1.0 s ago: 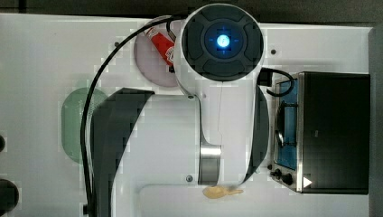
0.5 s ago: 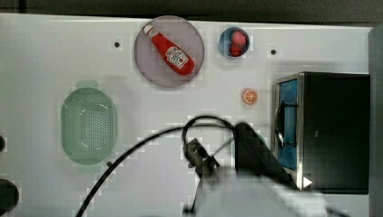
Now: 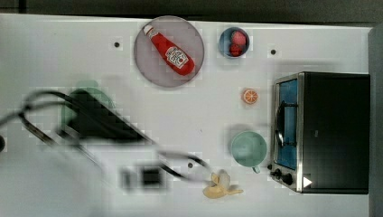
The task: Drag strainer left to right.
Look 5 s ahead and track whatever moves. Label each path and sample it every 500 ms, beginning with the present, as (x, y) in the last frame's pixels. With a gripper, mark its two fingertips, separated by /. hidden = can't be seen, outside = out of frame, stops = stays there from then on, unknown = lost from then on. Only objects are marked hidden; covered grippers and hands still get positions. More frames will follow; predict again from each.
green oval strainer: (89, 125) (89, 125) (89, 125) (89, 125) (91, 125) (104, 126) (113, 128) (146, 124) (176, 124) (204, 125) (206, 124)
gripper: (143, 157)/(103, 125) (67, 156)/(46, 130) (64, 155)/(58, 126) (79, 142)/(77, 117) (110, 137)/(111, 113) (117, 146)/(118, 121) (131, 144)/(134, 120) (162, 139)/(164, 115) (194, 140)/(197, 116) (215, 140)/(218, 117) (221, 142)/(219, 118)

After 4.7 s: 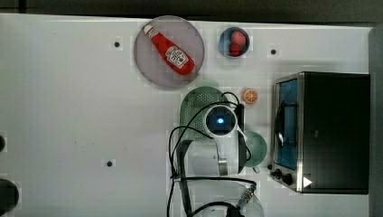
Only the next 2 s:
gripper: (219, 139)/(220, 115) (218, 140)/(214, 115) (212, 133)/(202, 104) (207, 146)/(190, 113) (217, 161)/(191, 123)

